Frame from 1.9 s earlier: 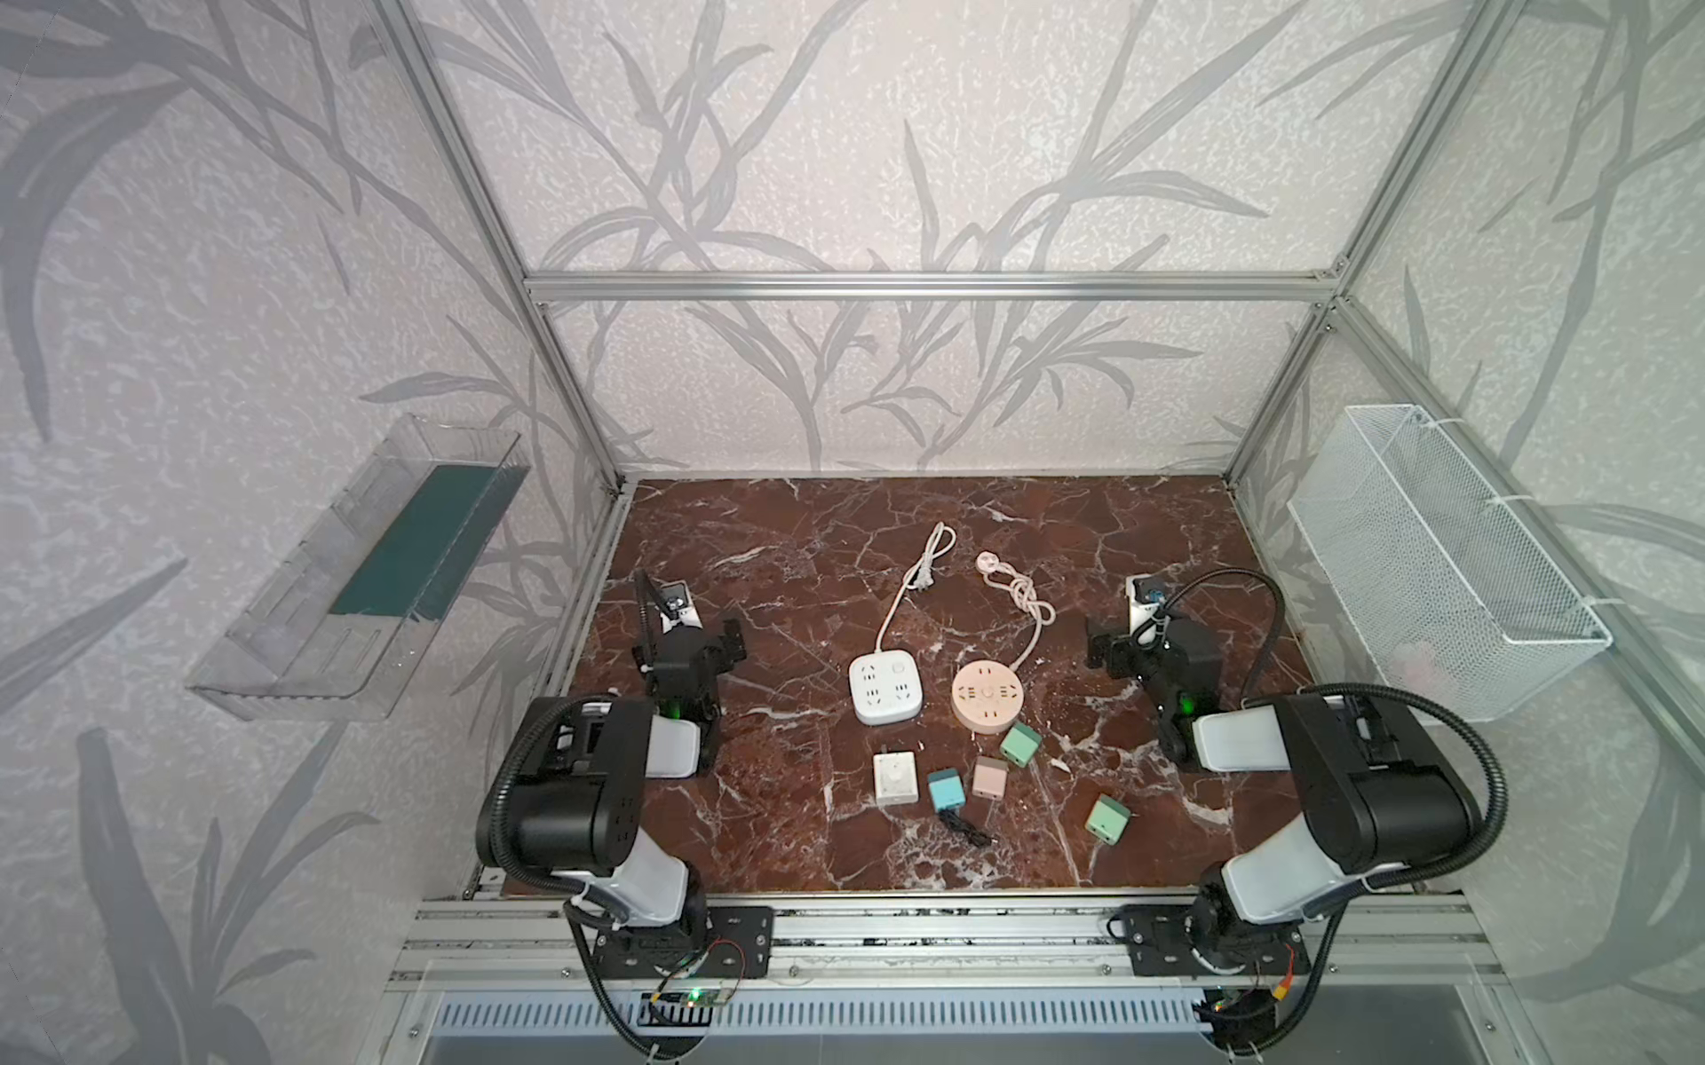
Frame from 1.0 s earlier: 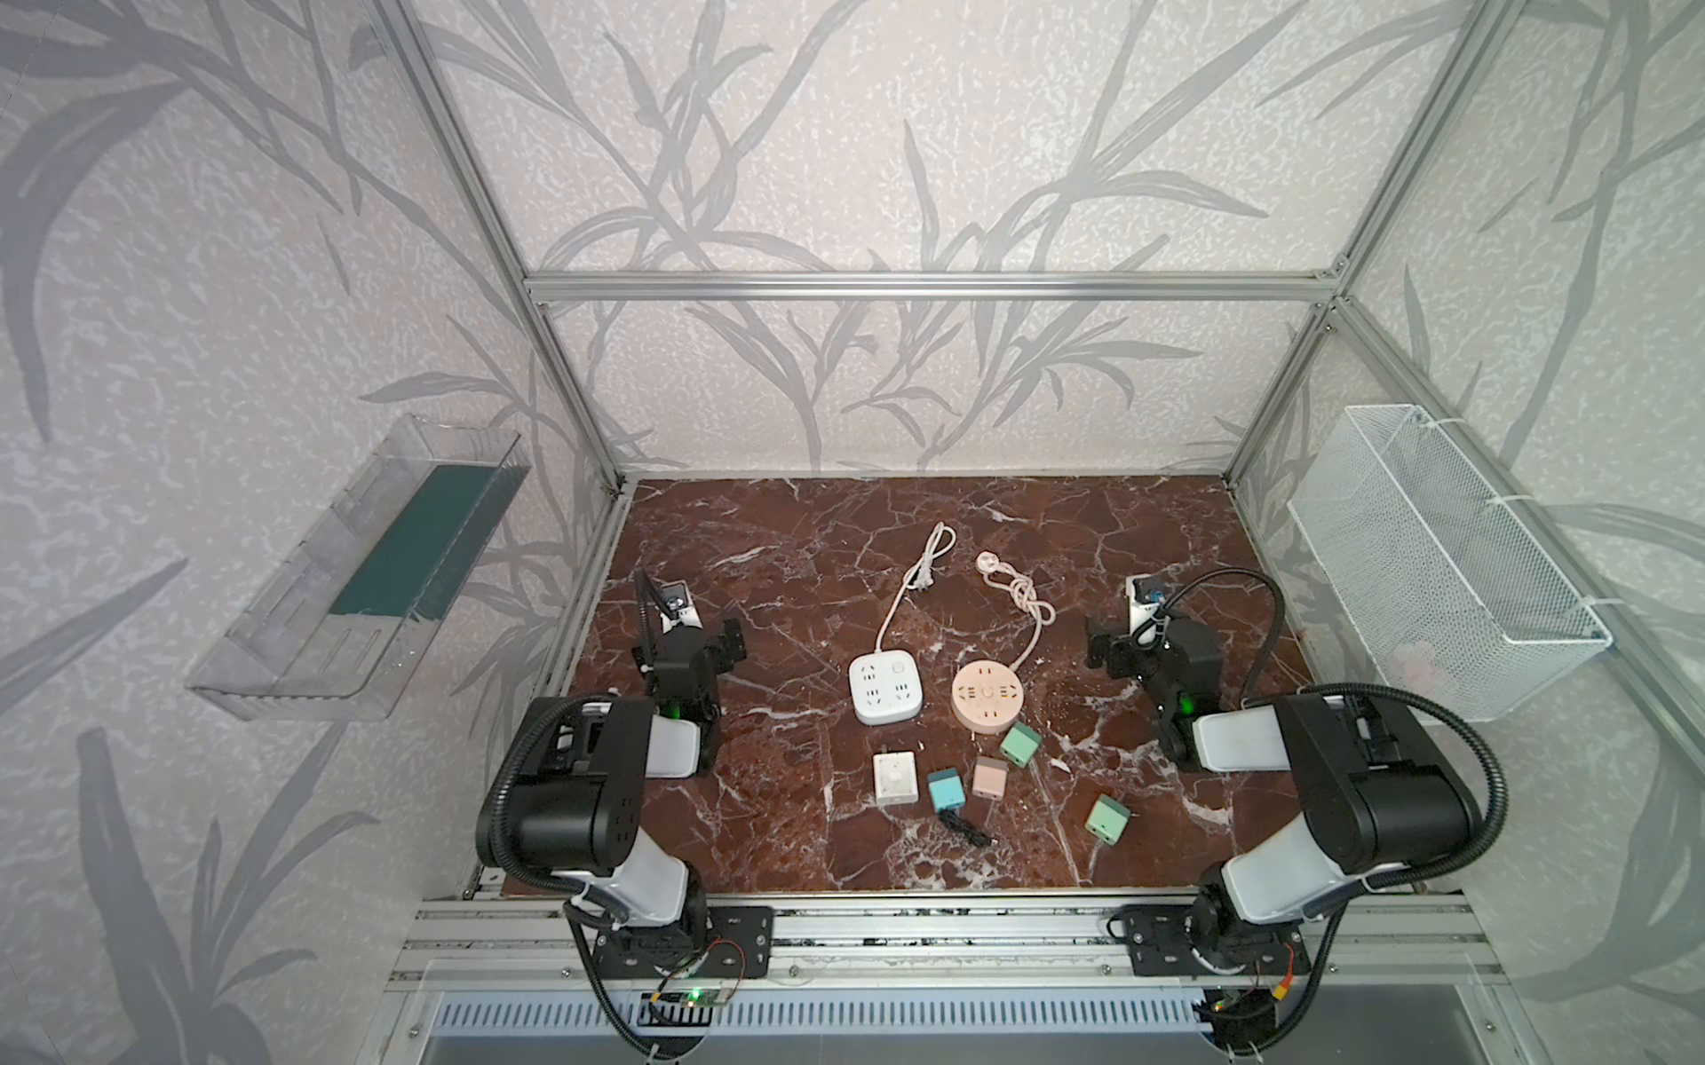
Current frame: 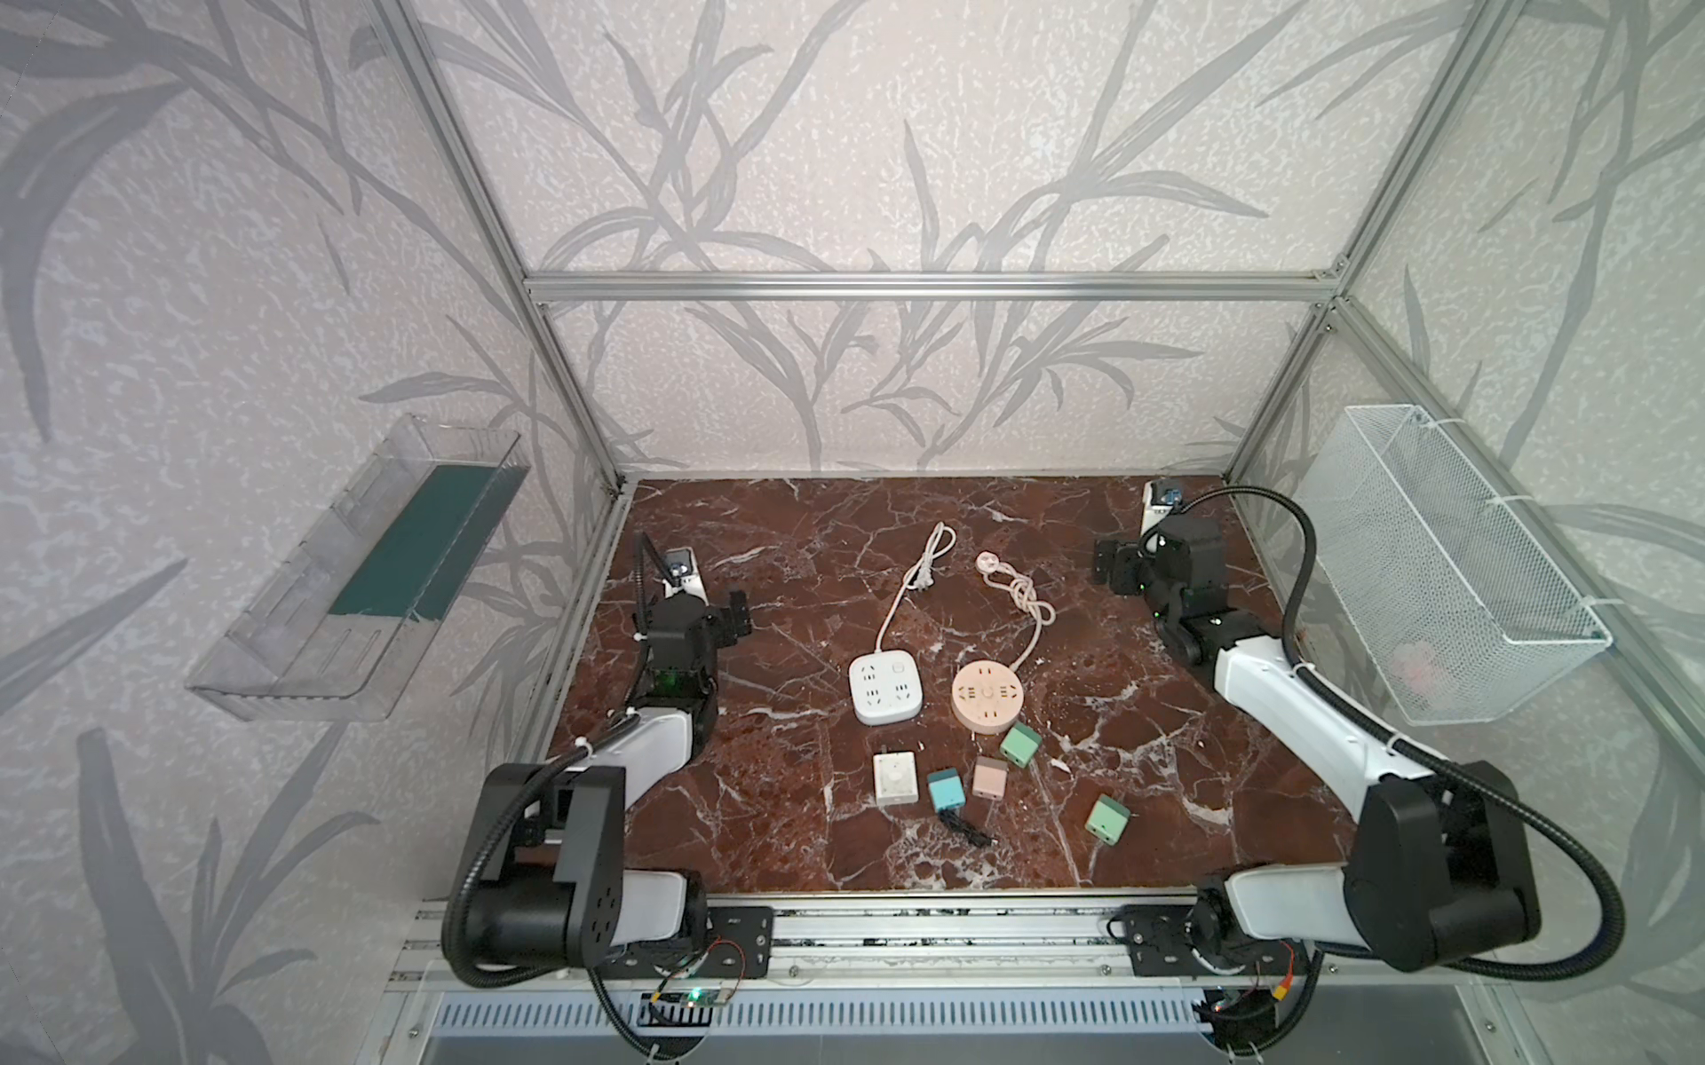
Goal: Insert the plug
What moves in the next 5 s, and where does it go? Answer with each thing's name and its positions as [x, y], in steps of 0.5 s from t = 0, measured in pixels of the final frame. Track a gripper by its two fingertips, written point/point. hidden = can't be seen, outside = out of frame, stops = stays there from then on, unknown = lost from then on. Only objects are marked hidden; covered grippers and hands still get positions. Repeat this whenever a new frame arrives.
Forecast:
green plug adapter: [1106, 820] [1106, 820] [1106, 820] [1106, 820] hidden hidden hidden hidden hidden [1004, 727] [994, 723]
robot's left gripper: [661, 594]/[729, 584] [749, 590]/[813, 575] [805, 632]/[872, 631] [820, 636]/[885, 636] [828, 636]/[893, 636] [836, 642]/[899, 643] [842, 641]/[904, 643] [846, 642]/[907, 644] [881, 670]/[933, 676] [928, 704]/[975, 710] [953, 716]/[990, 715]
robot's right gripper: [1100, 539]/[1169, 541] [1120, 650]/[1177, 673] [1101, 772]/[1150, 791] [1091, 806]/[1136, 827] [1095, 818]/[1131, 835] [1099, 821]/[1138, 835] [1097, 817]/[1134, 828] [1098, 820]/[1132, 829] [1055, 782]/[1085, 780] [999, 750]/[1023, 736] [980, 740]/[1003, 722]

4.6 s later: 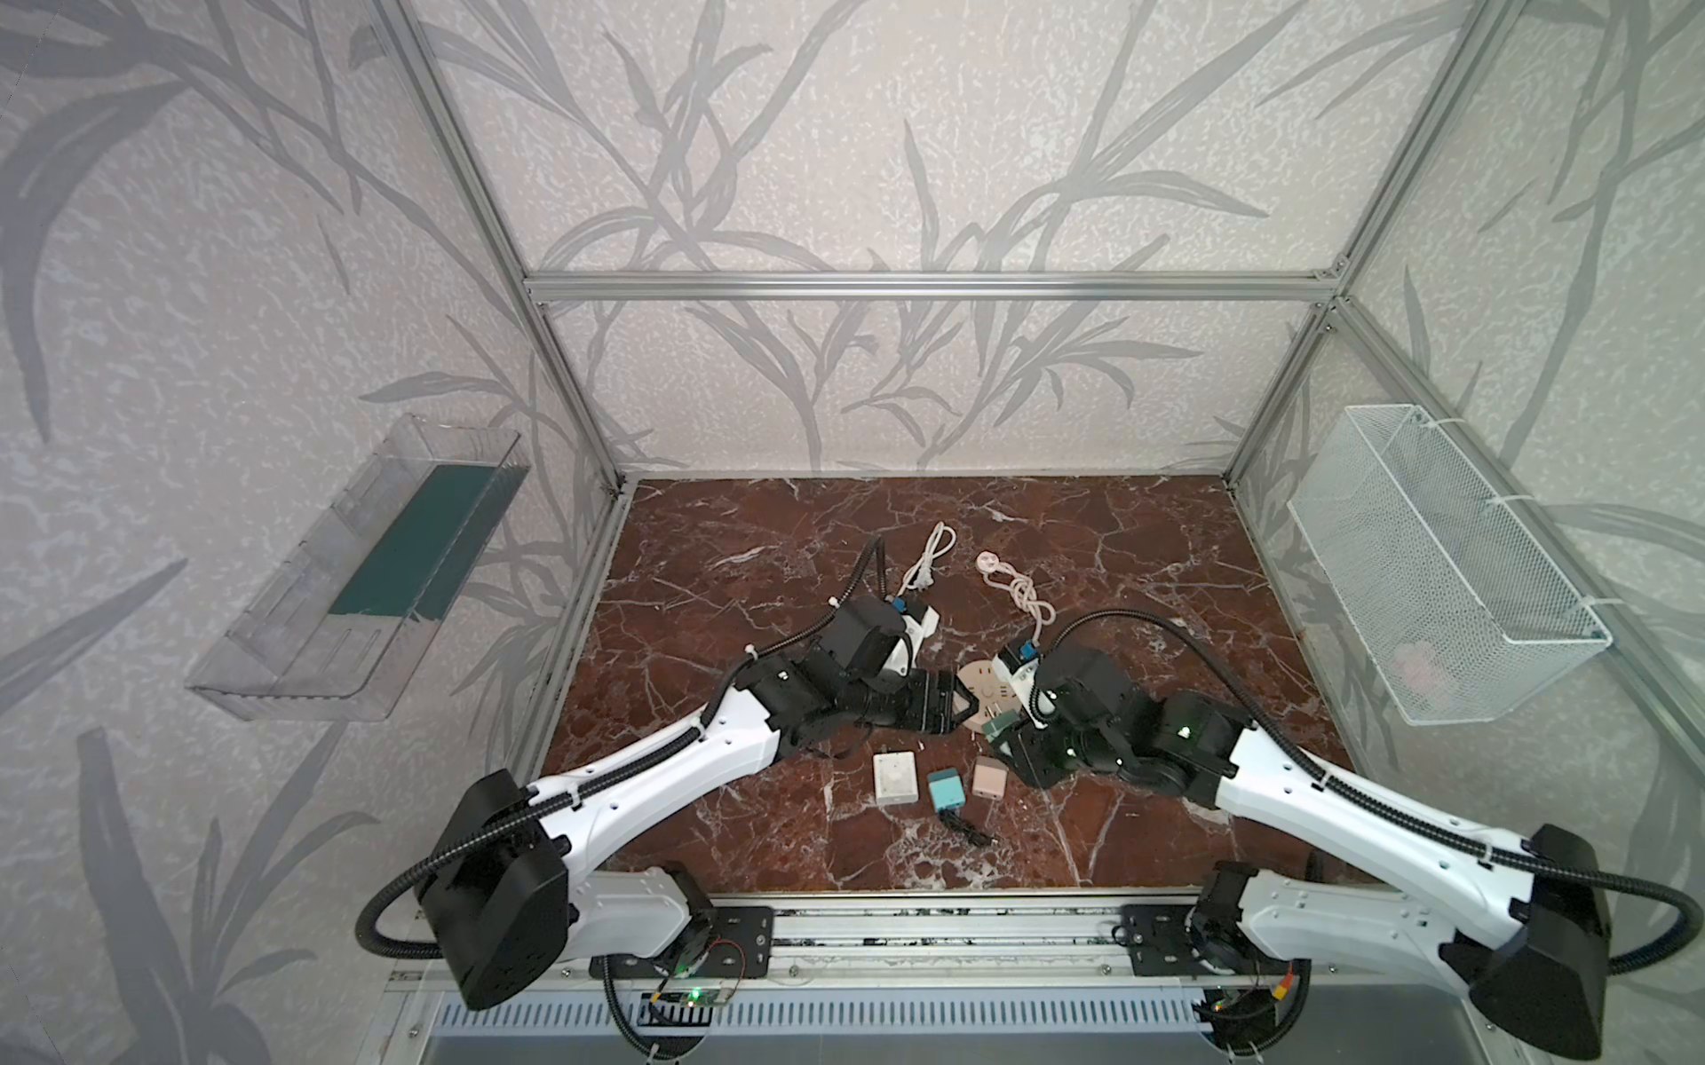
green plug adapter: [1004, 727] [991, 722] [978, 717] [973, 697] [969, 656] [966, 640] [963, 641] [965, 638] [972, 635] [983, 631] [983, 588]
robot's left gripper: [933, 704]/[978, 708] [956, 718]/[991, 716] [980, 715]/[991, 714] [973, 703]/[981, 699] [960, 643]/[962, 635] [959, 637]/[961, 628] [958, 640]/[959, 631] [960, 634]/[961, 626] [967, 637]/[968, 628] [967, 652]/[970, 621] [816, 609]/[876, 589]
robot's right gripper: [993, 751]/[1017, 735] [979, 738]/[1001, 720] [968, 737]/[990, 718] [949, 736]/[1002, 691] [967, 718]/[1010, 679] [963, 674]/[1008, 634] [959, 666]/[998, 629] [955, 650]/[979, 626] [954, 648]/[979, 621] [977, 636]/[998, 616] [962, 581]/[988, 577]

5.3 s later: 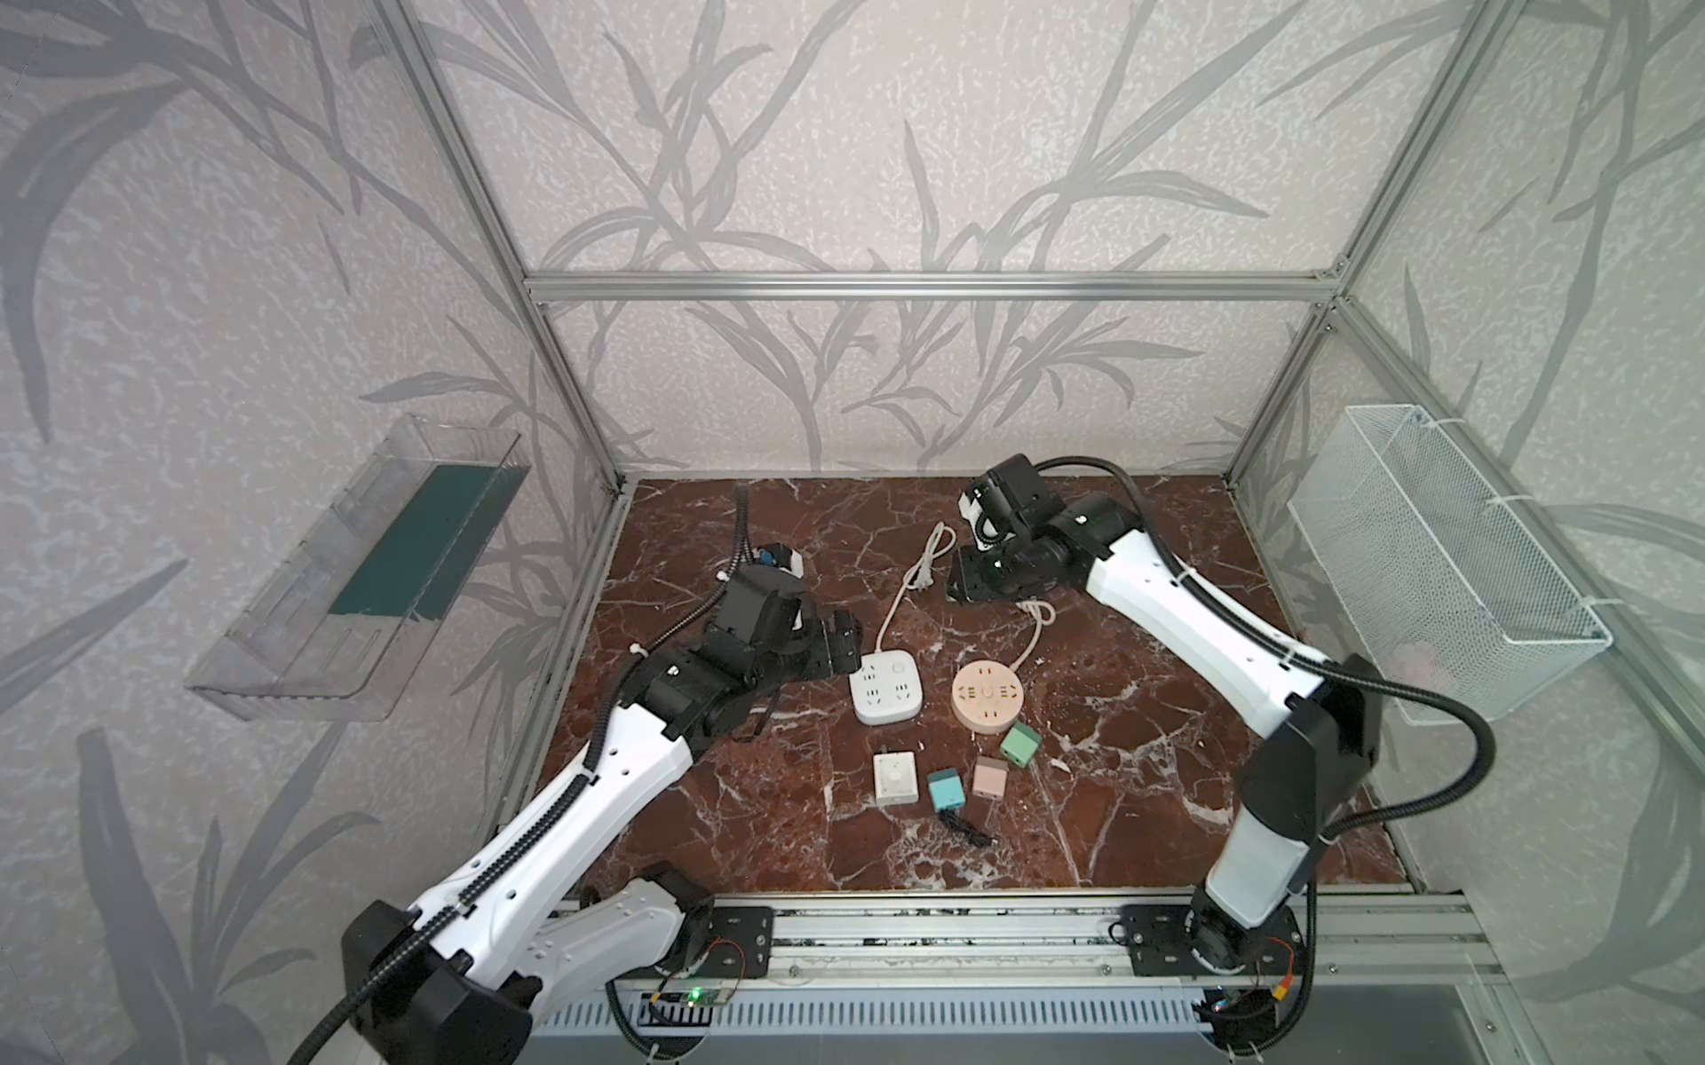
robot's left gripper: [791, 637]/[861, 629] [793, 662]/[860, 657] [799, 665]/[864, 660] [803, 666]/[867, 662] [805, 673]/[869, 668] [806, 672]/[870, 668] [807, 672]/[871, 667] [808, 677]/[872, 673] [809, 677]/[873, 673] [815, 674]/[879, 670] [832, 673]/[895, 671]
robot's right gripper: [950, 589]/[977, 586] [964, 632]/[991, 632] [977, 635]/[1004, 636] [980, 651]/[1008, 651] [975, 661]/[1002, 661] [974, 661]/[1002, 660] [971, 662]/[998, 659] [972, 670]/[999, 666] [973, 663]/[1000, 662] [985, 635]/[1012, 637] [984, 632]/[1010, 635]

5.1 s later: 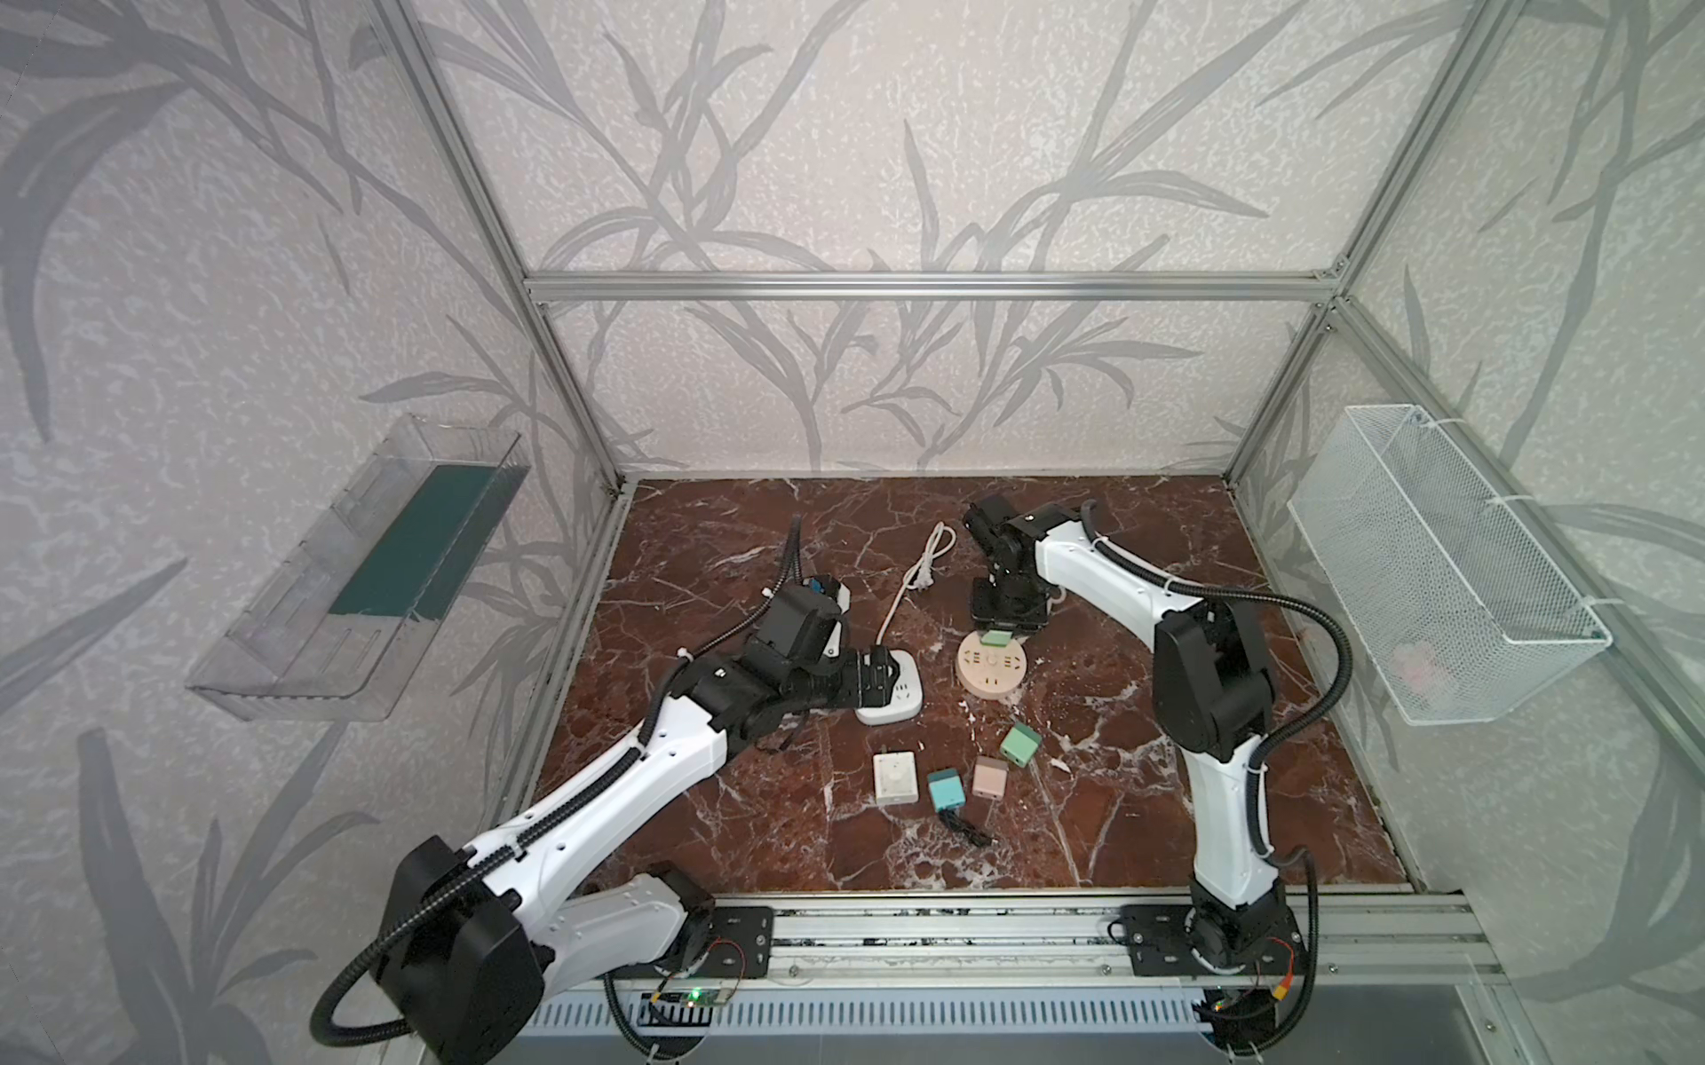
green plug adapter: [1020, 745] [1020, 745] [1020, 745] [1020, 745] [1020, 745] [1020, 745] [1019, 745] [1014, 737] [1009, 723] [1004, 711] hidden
robot's left gripper: [834, 671]/[898, 671] [848, 671]/[912, 675] [908, 691]/[967, 713] [963, 710]/[1011, 743] [1007, 712]/[1053, 743] [1009, 714]/[1048, 745] [1001, 721]/[1035, 750] [1004, 727]/[1037, 754] [1011, 733]/[1029, 749] [1001, 688]/[1021, 702] [903, 568]/[925, 559]
robot's right gripper: [982, 630]/[1009, 633] [977, 629]/[1012, 631] [1030, 599]/[1070, 605] [1100, 666]/[1141, 678] [1106, 667]/[1146, 681] [1124, 677]/[1163, 694] [1127, 682]/[1167, 699] [1127, 685]/[1166, 702] [1125, 689]/[1164, 706] [1117, 674]/[1153, 691] [1095, 636]/[1123, 646]

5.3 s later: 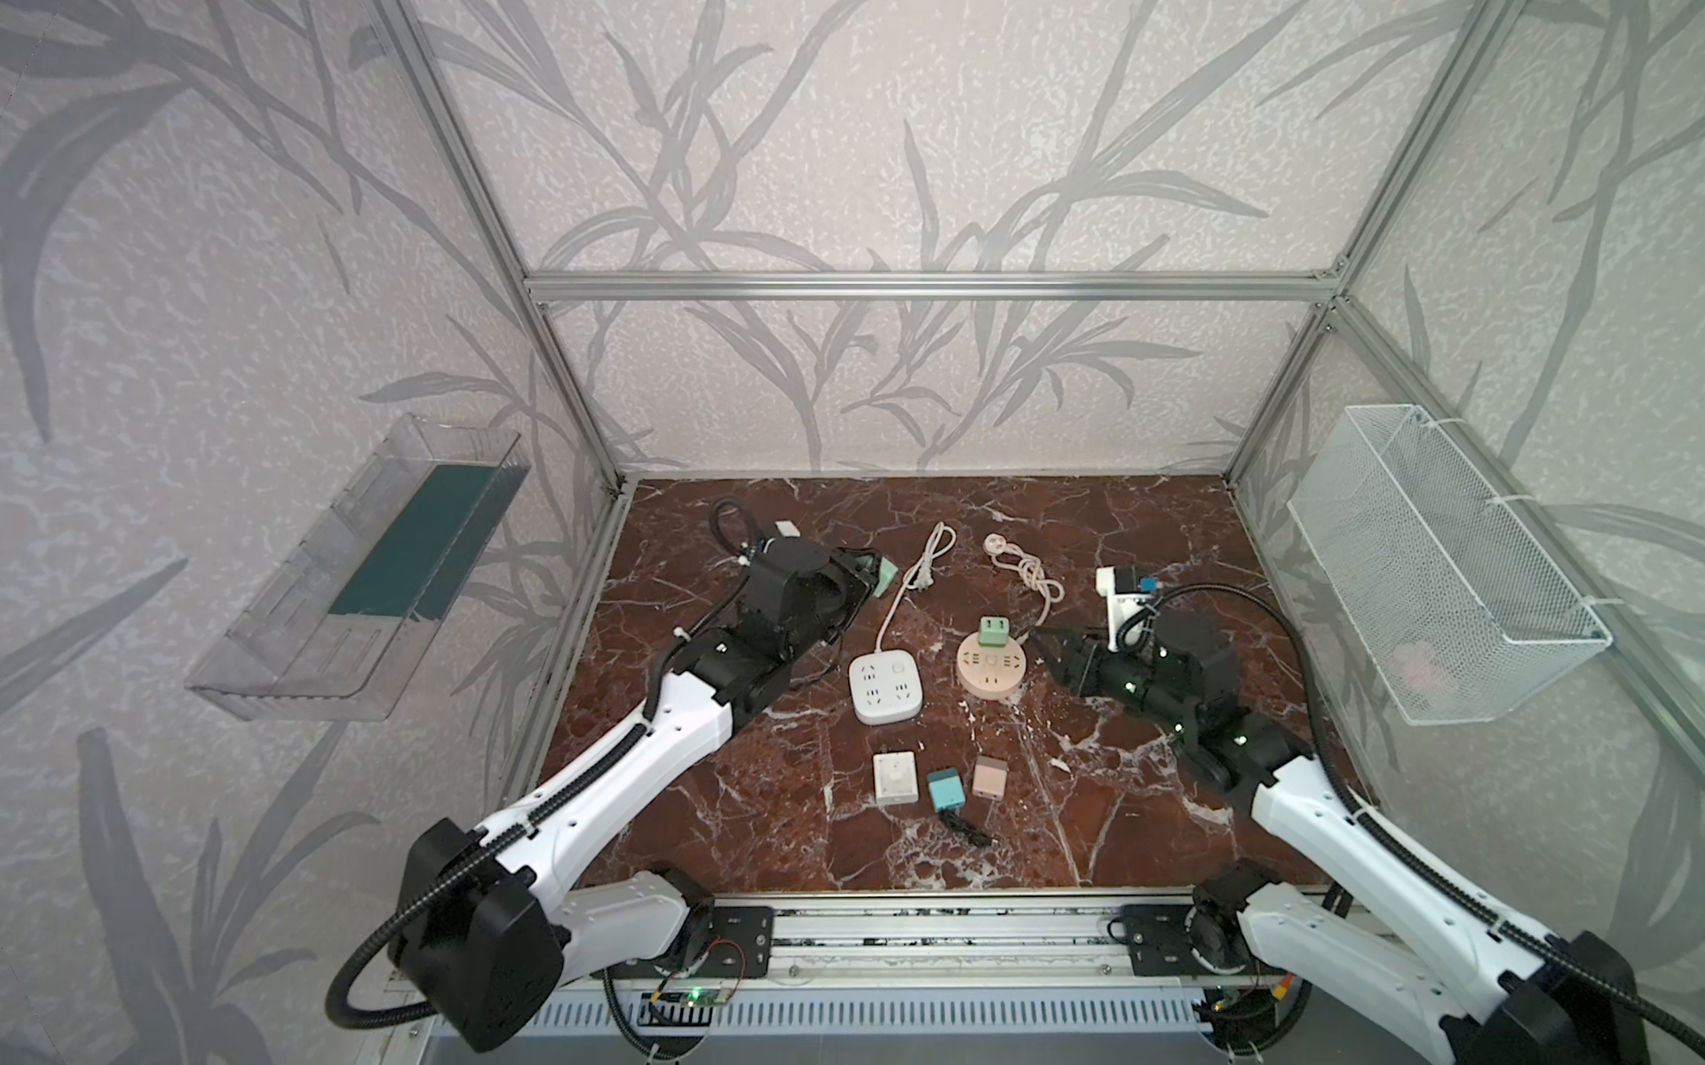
green plug adapter: [879, 572] [908, 550] [944, 546] [960, 548] [964, 546] [978, 546] [1009, 558] [1029, 580] [1031, 606] [1031, 627] [1031, 648]
robot's left gripper: [866, 572]/[878, 553] [907, 549]/[904, 526] [946, 550]/[943, 528] [959, 547]/[956, 525] [962, 548]/[959, 526] [957, 565]/[961, 504] [836, 583]/[880, 540] [808, 596]/[866, 575] [834, 635]/[901, 635] [829, 649]/[895, 650] [836, 652]/[905, 660]
robot's right gripper: [1033, 630]/[1055, 630] [952, 593]/[977, 577] [945, 570]/[975, 547] [945, 559]/[972, 542] [950, 547]/[960, 540] [961, 553]/[977, 545] [1004, 571]/[1021, 566] [1017, 590]/[1034, 589] [1018, 611]/[1035, 612] [1023, 632]/[1040, 633] [1020, 647]/[1037, 649]

